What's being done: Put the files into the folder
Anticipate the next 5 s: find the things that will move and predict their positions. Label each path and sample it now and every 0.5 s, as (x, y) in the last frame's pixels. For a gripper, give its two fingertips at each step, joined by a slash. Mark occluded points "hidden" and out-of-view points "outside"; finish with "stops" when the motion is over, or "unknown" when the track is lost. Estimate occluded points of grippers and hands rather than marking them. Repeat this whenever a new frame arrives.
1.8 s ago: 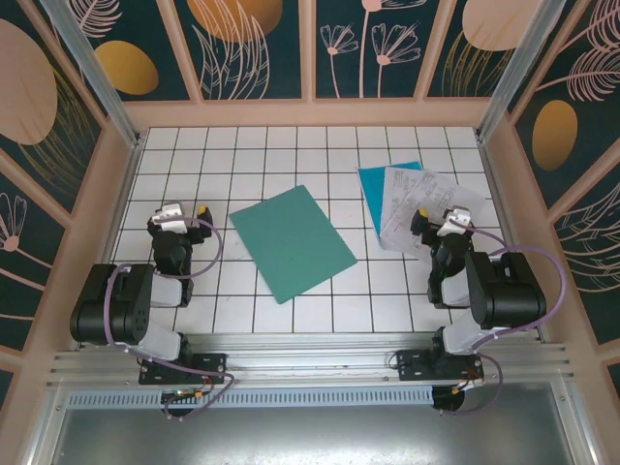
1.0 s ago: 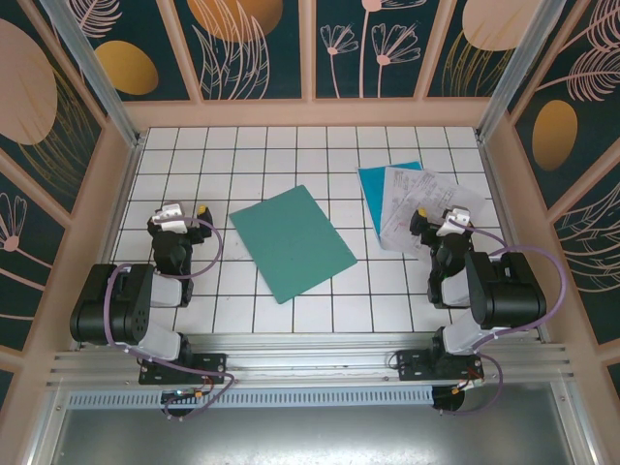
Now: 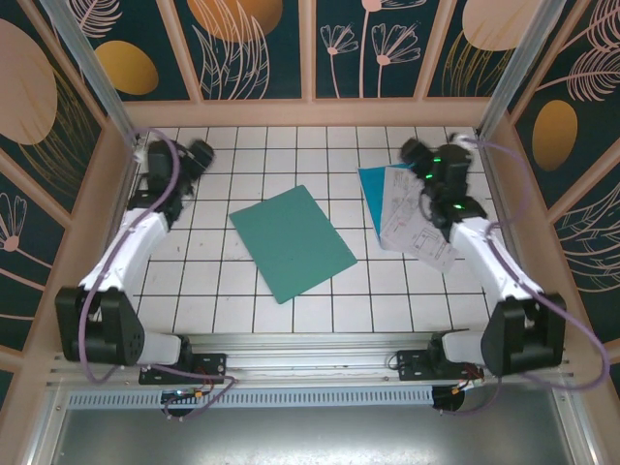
green folder: (293, 242) (293, 242) (298, 232) (306, 218) (308, 215) stops
robot's left gripper: (183, 172)/(203, 148) (245, 261)/(264, 246) (254, 241)/(269, 230) (261, 200)/(280, 188) (275, 228)/(294, 213) (289, 258)/(306, 236) (296, 266)/(307, 242) (299, 254)/(305, 237) (297, 256)/(303, 237) (294, 260)/(301, 241) (294, 255)/(299, 239)
robot's right gripper: (413, 144)/(434, 161) (329, 222)/(348, 230) (328, 223)/(346, 232) (333, 220)/(349, 230) stops

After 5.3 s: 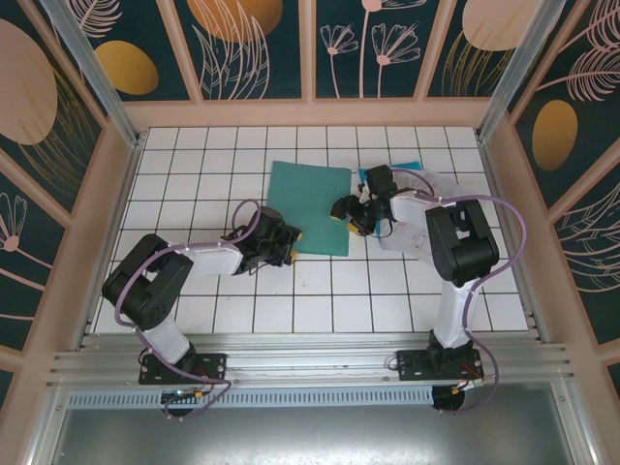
green folder: (308, 208) (309, 206) (308, 204) (305, 202) (304, 198) (302, 197) (301, 197) (292, 199) (280, 205) stops
robot's left gripper: (296, 250)/(300, 236) (298, 244)/(299, 241) (299, 242)/(299, 242) (296, 238)/(304, 224) (314, 222)/(337, 227) (311, 215)/(311, 215) (295, 205)/(295, 206) (255, 197)/(255, 197) (162, 224)/(182, 208) (194, 192)/(211, 178) (280, 206)/(292, 200)
robot's right gripper: (332, 217)/(346, 228) (331, 217)/(344, 228) (333, 219)/(340, 226) (336, 218)/(336, 218) (333, 201)/(333, 202) (330, 195)/(331, 196) (340, 176)/(350, 189) (321, 211)/(329, 218) (321, 214)/(329, 220) (325, 202)/(338, 210) (431, 197)/(438, 211)

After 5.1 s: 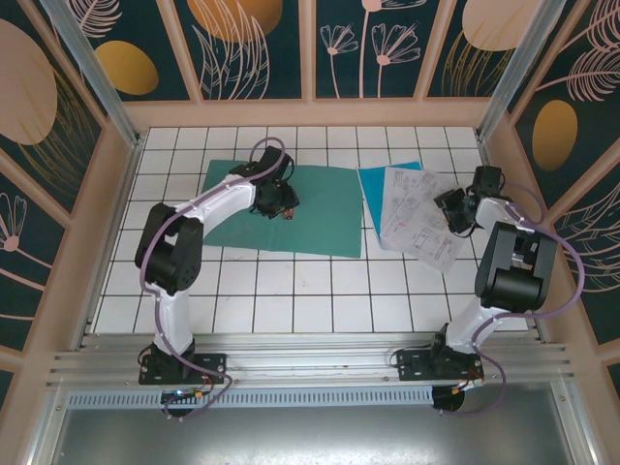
green folder: (278, 208) (282, 209) (286, 211) stops
white printed sheet: (436, 219) (422, 219) (408, 218) (399, 218) (395, 216) (384, 213) (367, 215) (356, 217) stops
white printed sheet: (431, 216) (417, 215) (402, 215) (393, 214) (389, 213) (377, 210) (360, 211) (350, 213) stops
white printed sheet: (418, 210) (404, 210) (389, 209) (380, 209) (375, 208) (363, 205) (346, 206) (338, 209) stops
blue sheet: (400, 201) (399, 202) (397, 202) (396, 202) (391, 202) (378, 200) (362, 200) (353, 202) stops
robot's left gripper: (281, 210)/(292, 204) (297, 228)/(308, 224) (309, 232)/(320, 228) (298, 218)/(312, 212) (269, 222)/(285, 214) (274, 228)/(289, 220) (274, 228)/(289, 220) (274, 227)/(289, 218) (297, 191)/(309, 185) (312, 210)/(324, 206) (312, 212)/(325, 209)
robot's right gripper: (437, 204)/(444, 219) (424, 211)/(433, 225) (400, 210)/(409, 222) (425, 209)/(434, 224) (428, 212)/(438, 226) (411, 212)/(422, 225) (395, 212)/(405, 225) (384, 213)/(394, 227) (385, 208)/(396, 221) (378, 213)/(388, 226) (376, 218)/(385, 230)

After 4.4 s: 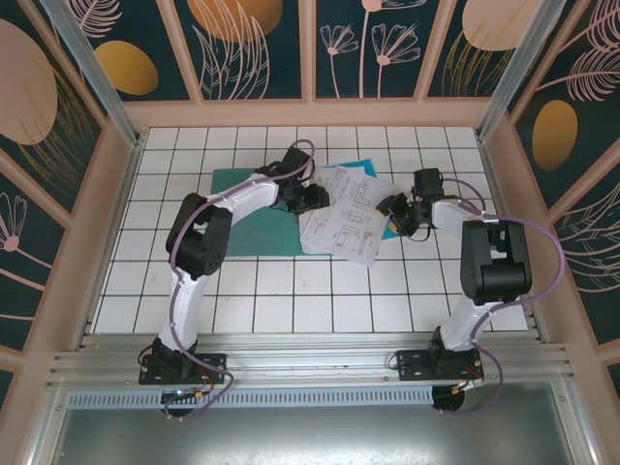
white printed sheet: (355, 217) (355, 217) (356, 216) (356, 217) (353, 226) (349, 236) (348, 234) (348, 231) (348, 227) stops
white printed sheet: (349, 213) (350, 213) (350, 213) (351, 213) (350, 222) (347, 234) (347, 232) (346, 229) stops
robot's left gripper: (313, 207)/(325, 204) (312, 211)/(325, 208) (317, 211)/(324, 210) (323, 207)/(323, 207) (318, 217)/(318, 217) (316, 231)/(317, 230) (315, 222)/(315, 222) stops
robot's right gripper: (379, 212)/(389, 224) (376, 218)/(385, 229) (376, 218)/(385, 230) (376, 218)/(385, 230) (379, 220)/(390, 232) (374, 248)/(385, 261) (371, 251)/(379, 266) (369, 242)/(372, 255) (370, 240)/(371, 247) (369, 236)/(371, 243) (369, 241)/(370, 242)

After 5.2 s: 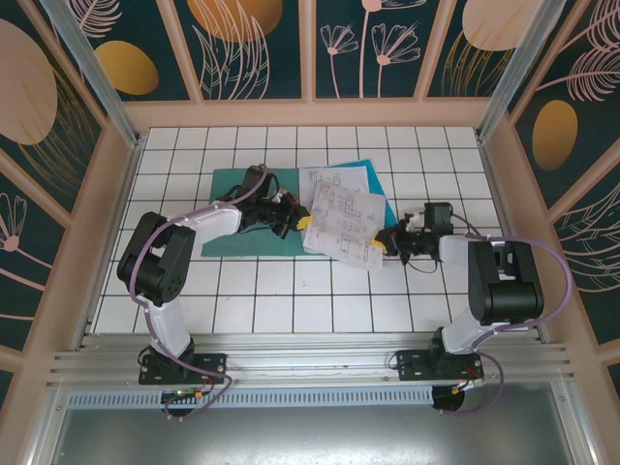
white printed sheet: (347, 226) (345, 221) (329, 187) (298, 162) (294, 161) (293, 175) (292, 190) (283, 196) (273, 200) (264, 200) (255, 201)
white printed sheet: (345, 225) (343, 220) (328, 187) (297, 162) (293, 161) (292, 175) (291, 190) (282, 196) (272, 200) (262, 200) (253, 201)
robot's left gripper: (311, 220)/(312, 220) (281, 228)/(293, 210) (211, 234)/(226, 209) (205, 237)/(219, 210) (196, 244)/(214, 218) stops
robot's right gripper: (371, 241)/(371, 241) (366, 222)/(366, 222) (336, 197)/(336, 197) (314, 173)/(314, 173) (305, 170)/(305, 170) (304, 179)/(305, 179) (300, 188)/(301, 188) (298, 197)/(298, 197) (293, 202)/(293, 202) (287, 202)/(287, 202) (274, 202)/(274, 202)

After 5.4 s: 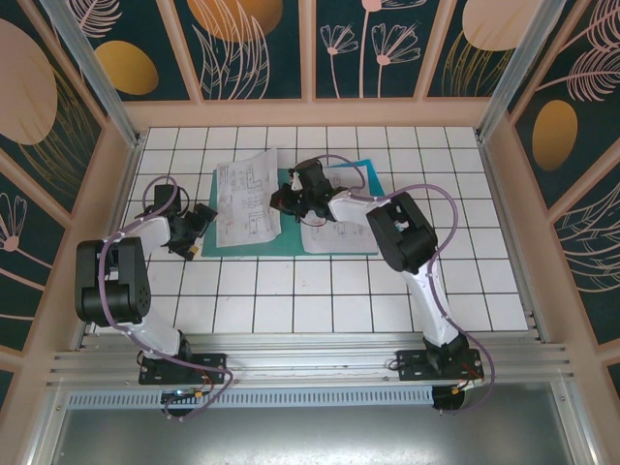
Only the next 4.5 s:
white printed sheet: (249, 201) (244, 204) (243, 208) (242, 212) (243, 215) (246, 218) stops
white printed sheet: (247, 201) (242, 204) (242, 208) (242, 212) (242, 215) (245, 218) stops
robot's left gripper: (198, 247)/(214, 220) (198, 247)/(214, 220) (199, 248)/(214, 220) (199, 248)/(214, 220) (199, 247)/(214, 219) (199, 247)/(215, 219) (230, 235)/(247, 210) (256, 241)/(273, 218) stops
robot's right gripper: (270, 204)/(271, 204) (265, 210)/(266, 210) (266, 217)/(266, 217) (267, 219)/(267, 219) (267, 223)/(267, 223) (265, 226)/(271, 229) (278, 194)/(294, 204) (288, 204)/(303, 216) (285, 204)/(300, 217) (287, 209)/(303, 221)

